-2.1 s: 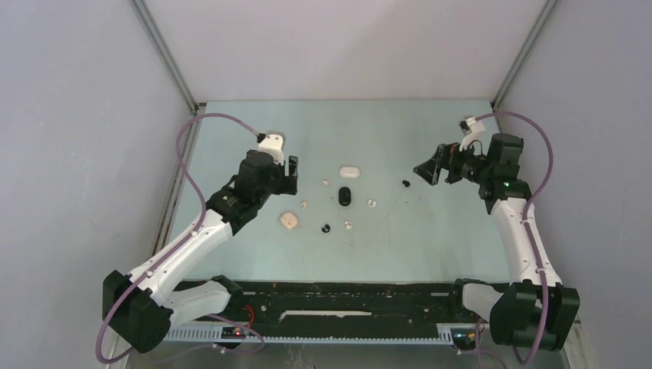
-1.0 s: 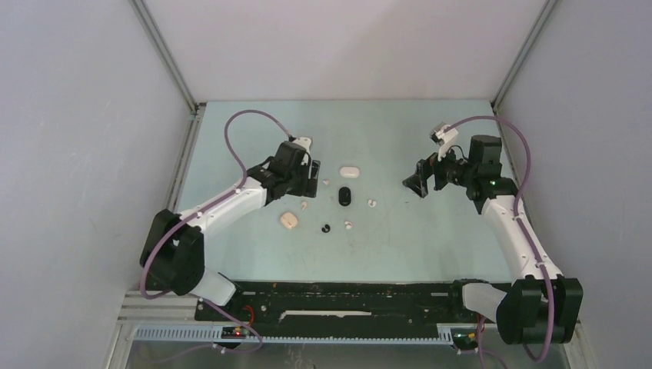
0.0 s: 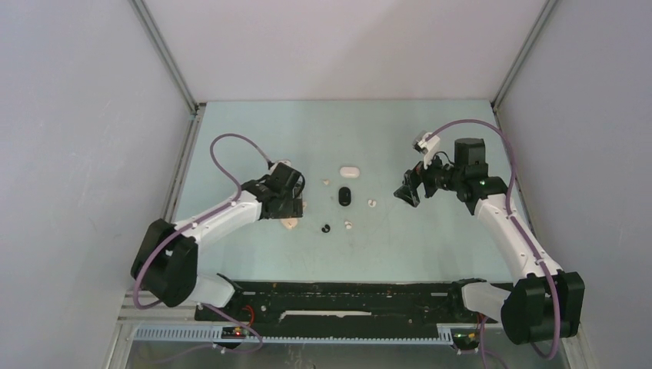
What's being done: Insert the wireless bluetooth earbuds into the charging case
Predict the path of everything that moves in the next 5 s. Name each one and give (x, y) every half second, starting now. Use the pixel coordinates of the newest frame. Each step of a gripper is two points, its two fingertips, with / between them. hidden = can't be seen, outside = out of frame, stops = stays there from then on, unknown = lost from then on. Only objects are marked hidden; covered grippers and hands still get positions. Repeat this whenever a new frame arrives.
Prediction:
pink charging case: (289, 220) (289, 220) (289, 220) (291, 223) (298, 228) hidden (308, 226) (308, 228) (309, 228) hidden hidden
robot's left gripper: (275, 214)/(297, 213) (278, 211)/(299, 214) (281, 208)/(299, 216) (281, 218)/(297, 225) (297, 233)/(313, 241) (295, 220)/(313, 229) (287, 201)/(305, 207) (287, 209)/(304, 218) (291, 212)/(308, 221) (300, 222)/(313, 235) (302, 225)/(311, 236)

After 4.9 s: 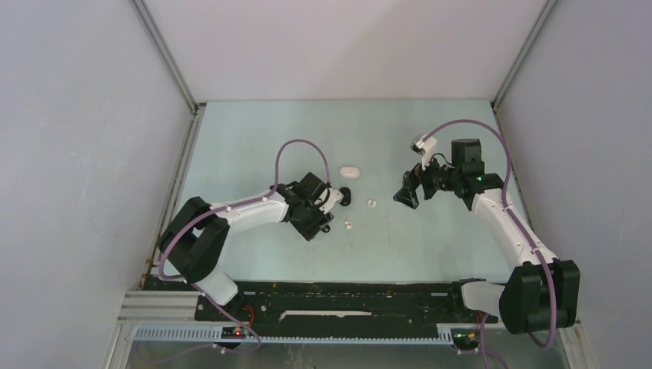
pink charging case: hidden (326, 225) (348, 231) (356, 242) (357, 246) (358, 250) (359, 252) (359, 253) (359, 246) (362, 228) (365, 217)
robot's left gripper: (302, 224)/(313, 236) (304, 226)/(311, 234) (346, 235)/(350, 241) (352, 246)/(353, 250) (354, 250)/(355, 253) (354, 254)/(354, 257) (353, 256)/(354, 259) (353, 258)/(354, 261) (353, 259)/(353, 261) (343, 219)/(347, 224) (333, 203)/(340, 222)
robot's right gripper: (394, 196)/(410, 179) (395, 197)/(410, 179) (386, 220)/(388, 200) (379, 249)/(374, 229) (371, 257)/(363, 233) (362, 256)/(356, 238) (361, 259)/(356, 246) (357, 259)/(353, 250) (356, 258)/(353, 251) (363, 232)/(362, 225) (368, 219)/(367, 214)

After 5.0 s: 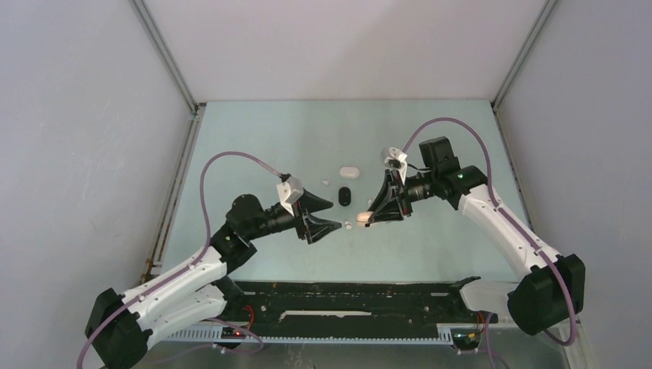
pink charging case: (365, 217) (366, 220) (357, 224) (354, 224) (351, 224) (353, 228) stops
robot's left gripper: (333, 204)/(341, 222) (345, 216)/(348, 230) (351, 223)/(352, 234) (354, 228)/(355, 238) (354, 231)/(354, 236) (353, 232)/(353, 238) (353, 239)/(353, 244) (354, 238)/(354, 243) (354, 239)/(354, 244) (355, 239)/(355, 244) (354, 231)/(355, 244)
robot's right gripper: (368, 219)/(367, 214) (369, 222)/(367, 216) (360, 225)/(358, 219) (356, 223)/(355, 217) (356, 224)/(354, 219) (355, 225)/(353, 215) (359, 216)/(358, 207) (362, 236)/(359, 217) (359, 244)/(357, 233) (359, 245)/(357, 233) (360, 236)/(359, 230)

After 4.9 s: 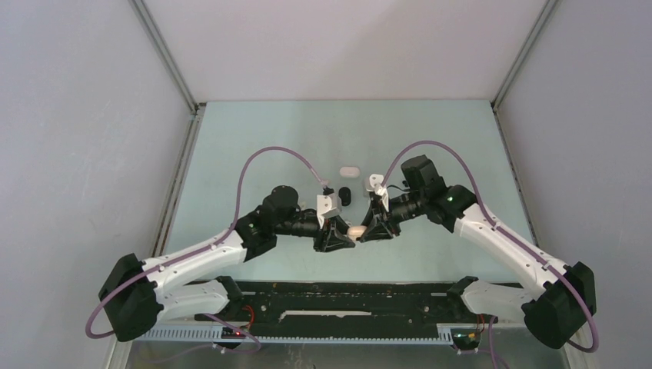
pink charging case: (357, 231) (358, 228) (360, 225) (360, 225) (359, 225) (358, 225) (358, 228) (349, 221) (319, 215) (312, 218) (305, 221)
robot's left gripper: (354, 234)/(355, 244) (356, 225)/(357, 238) (357, 226)/(359, 239) (358, 229)/(359, 238) (358, 232)/(358, 236) (357, 231)/(358, 236) (358, 236)/(358, 241) (346, 229)/(347, 233) (319, 222)/(321, 227) (303, 225)/(305, 229) (306, 229)/(308, 234)
robot's right gripper: (359, 237)/(359, 231) (361, 233)/(360, 227) (362, 232)/(361, 226) (362, 231)/(361, 226) (361, 232)/(360, 226) (363, 228)/(360, 215) (365, 220)/(362, 209) (375, 207)/(375, 194) (342, 189)/(347, 183) (297, 182)/(304, 176) (294, 198)/(301, 192)

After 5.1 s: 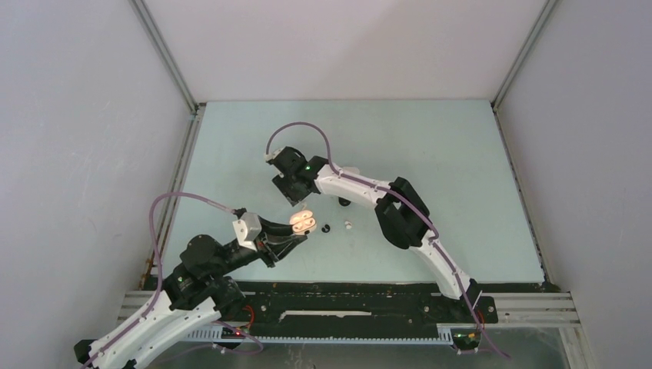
pink earbud: (304, 205) (304, 205) hidden hidden hidden hidden hidden hidden hidden hidden (380, 132)
robot's right gripper: (294, 200)/(303, 192) (297, 200)/(307, 193) (297, 206)/(307, 199) (298, 207)/(305, 201) (298, 207)/(306, 201) (301, 207)/(304, 205) (322, 202)/(323, 201) (347, 142)/(347, 142) (371, 132)/(371, 132) (375, 133)/(380, 131) (374, 131)/(387, 131)

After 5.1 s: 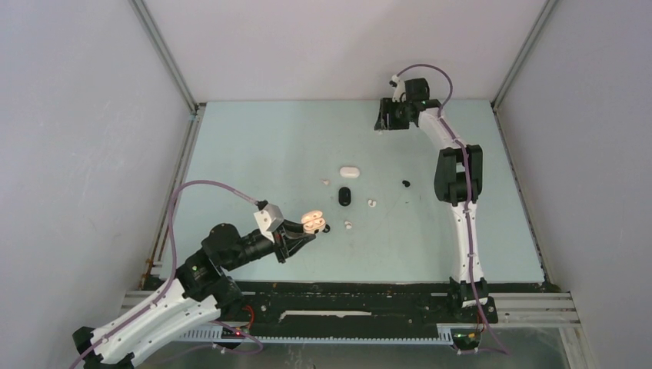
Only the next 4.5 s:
pink earbud: (380, 132) (380, 132) (380, 132) (370, 146) (361, 164) hidden hidden (368, 189) stops
robot's right gripper: (375, 128)/(388, 128) (373, 125)/(385, 130) (375, 120)/(382, 127) (355, 138)/(357, 142) (352, 159)/(354, 161) (358, 180)/(360, 180) (367, 203)/(369, 203) (360, 178)/(369, 173) (364, 181)/(373, 177) (365, 185)/(373, 180)

